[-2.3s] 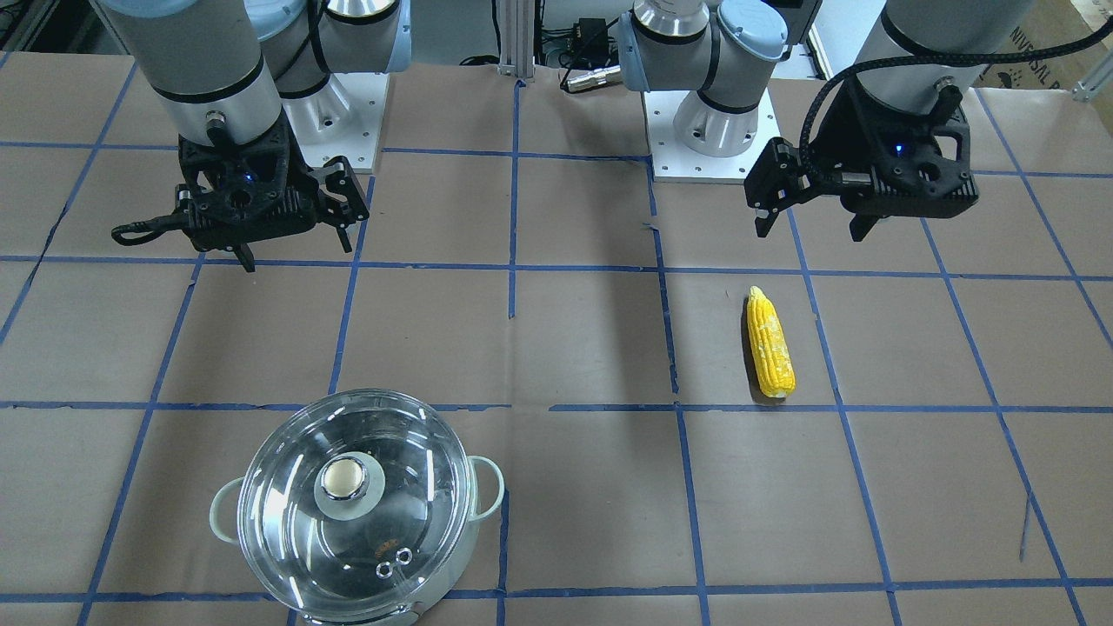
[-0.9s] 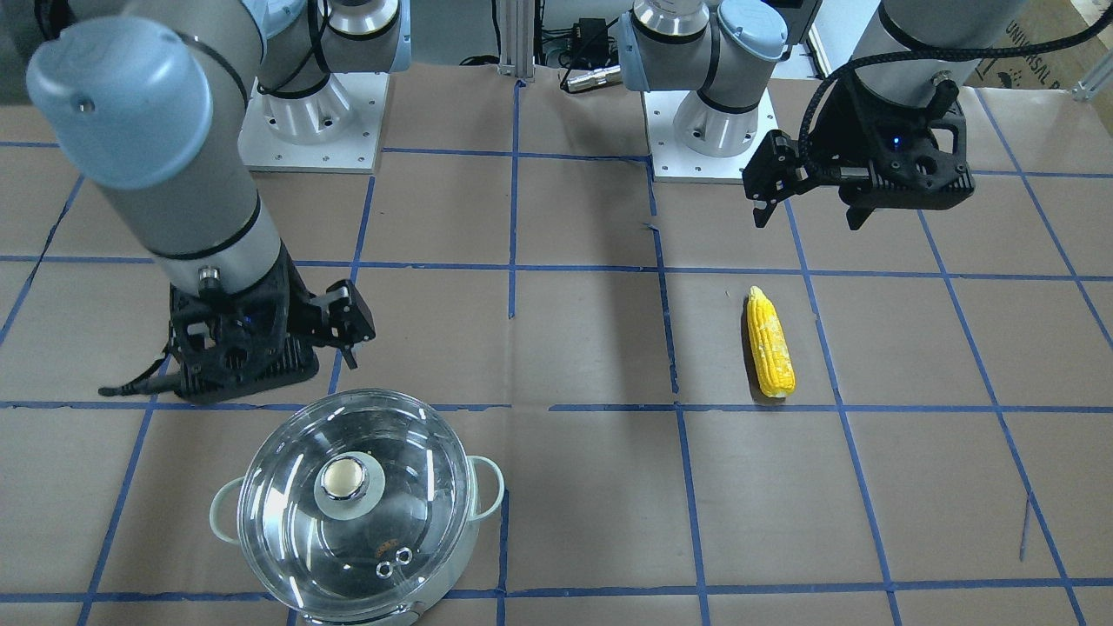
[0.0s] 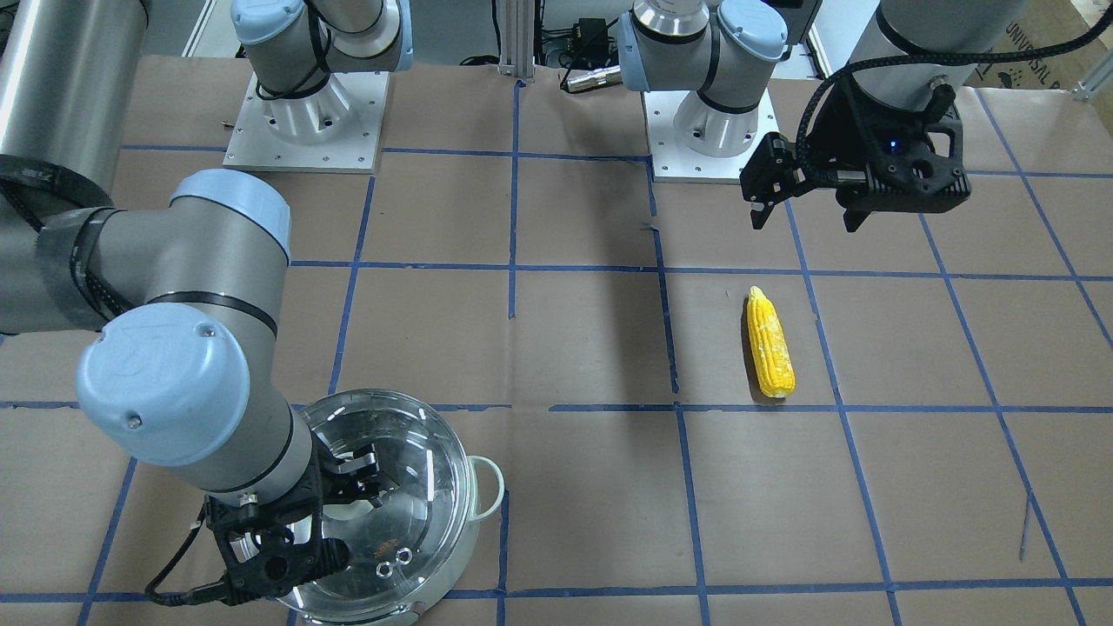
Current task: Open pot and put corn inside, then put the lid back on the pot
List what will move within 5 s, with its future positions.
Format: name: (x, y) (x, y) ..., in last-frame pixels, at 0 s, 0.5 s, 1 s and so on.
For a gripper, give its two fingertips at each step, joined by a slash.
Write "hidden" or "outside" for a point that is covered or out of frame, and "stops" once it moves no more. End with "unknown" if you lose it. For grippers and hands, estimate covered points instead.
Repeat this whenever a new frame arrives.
glass pot lid: (355, 503) (355, 503) (355, 503) (355, 502) (353, 498) (327, 438) (318, 382) (313, 327) (307, 282) (300, 285) (295, 287)
robot's left gripper: (844, 225)/(759, 223) (845, 225)/(759, 223) (844, 225)/(759, 222) (845, 225)/(760, 222) (847, 224)/(761, 222) (846, 223)/(761, 221) (842, 248)/(761, 244) (844, 312)/(777, 299) (815, 350)/(758, 333) (797, 371)/(751, 356) (782, 367)/(758, 361)
robot's right gripper: (373, 496)/(286, 523) (393, 482)/(310, 509) (389, 476)/(310, 501) (376, 460)/(320, 477) (368, 451)/(323, 464) (346, 393)/(297, 406) (310, 276)/(257, 288) (322, 230)/(274, 240) (320, 233)/(274, 243) (315, 235)/(268, 244) (309, 240)/(262, 248)

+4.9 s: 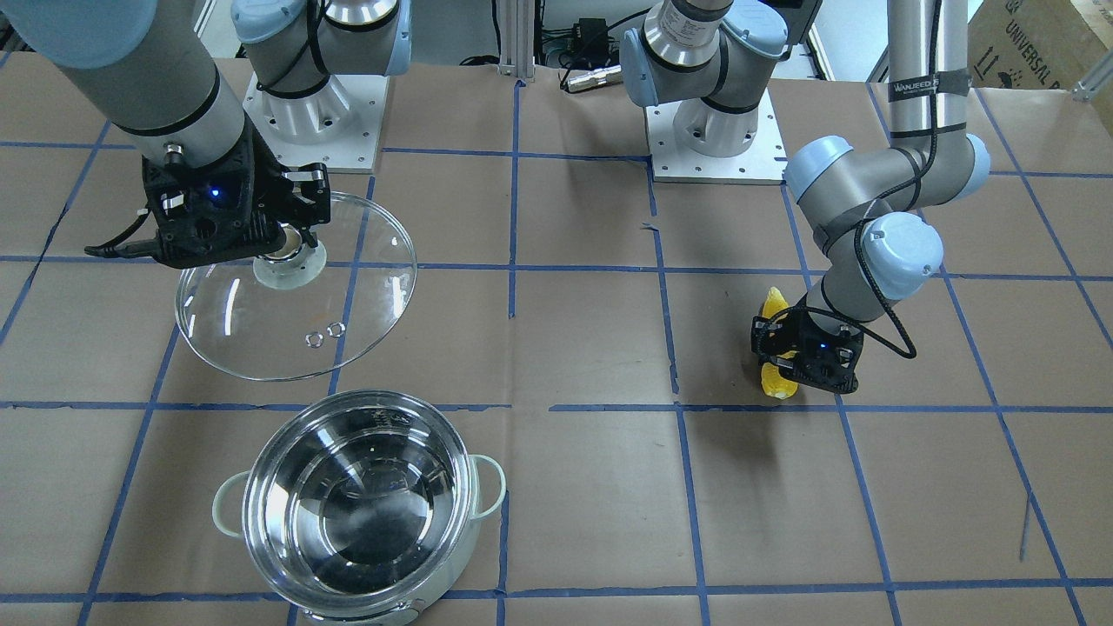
glass pot lid: (296, 287) (295, 288) (294, 290) (295, 290) (297, 288) (300, 293) (305, 340) (310, 386) (318, 431) (338, 466) (345, 480)
yellow corn cob: (776, 344) (698, 385) (620, 426) (538, 463) (455, 497) (383, 526) (385, 518) (386, 511) stops
robot's left gripper: (785, 367)/(761, 360) (754, 382)/(726, 378) (655, 438)/(633, 435) (523, 505)/(498, 503) (424, 540)/(398, 537) (420, 552)/(364, 545) (458, 548)/(370, 536) (582, 515)/(496, 505) (739, 393)/(654, 390) (823, 271)/(737, 268) (831, 249)/(745, 246)
robot's right gripper: (310, 239)/(264, 248) (309, 240)/(262, 249) (307, 243)/(260, 252) (311, 242)/(265, 251) (312, 242)/(266, 250) (312, 242)/(267, 250) (312, 245)/(266, 253) (308, 306)/(261, 316) (334, 385)/(287, 396) (352, 417)/(307, 430) (359, 434)/(314, 447)

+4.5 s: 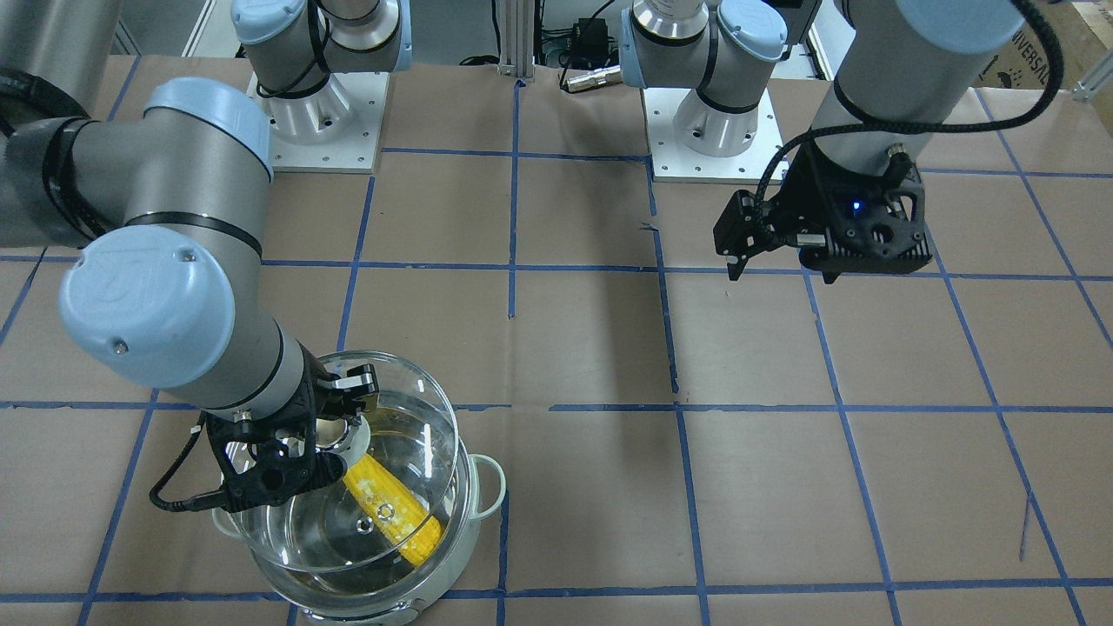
glass pot lid: (337, 464) (344, 478) (352, 493) (356, 503) stops
robot's left gripper: (822, 279)/(735, 276) (830, 249)/(744, 247) (842, 240)/(754, 238) (847, 232)/(759, 229) stops
robot's right gripper: (352, 415)/(306, 428) (358, 433)/(312, 446) (367, 452)/(321, 466) (371, 459)/(326, 474) stops

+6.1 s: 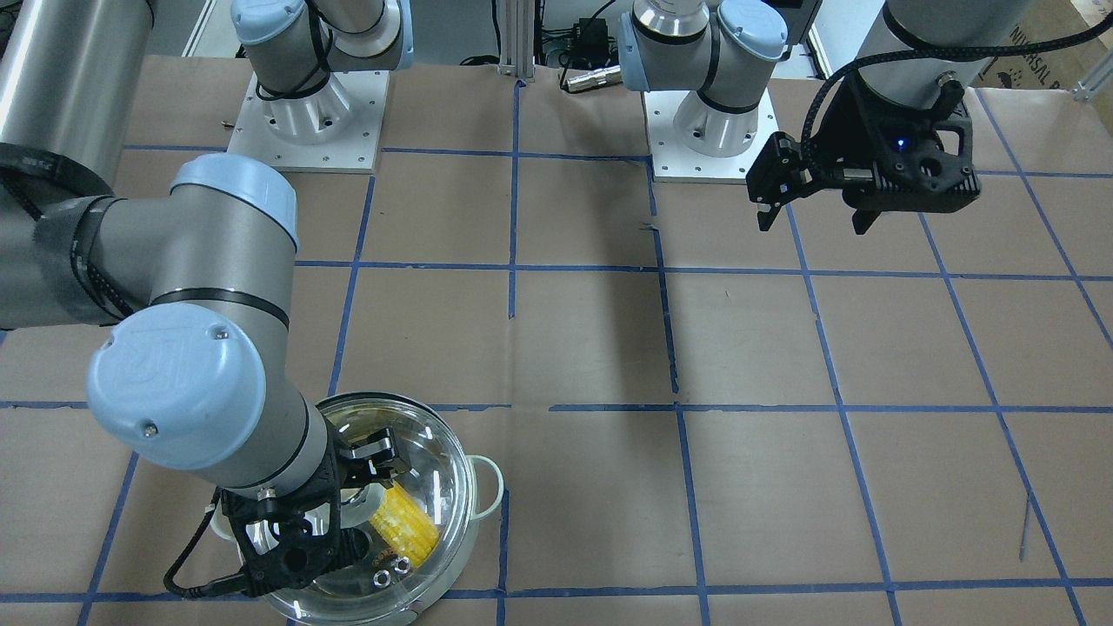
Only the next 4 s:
robot's right gripper: (384, 477)/(303, 504) (432, 479)/(352, 510) (444, 482)/(367, 514) (437, 482)/(362, 512) (428, 475)/(357, 502) (428, 475)/(353, 503) (389, 463)/(306, 492) (339, 361)/(256, 384) (327, 287)/(253, 305)

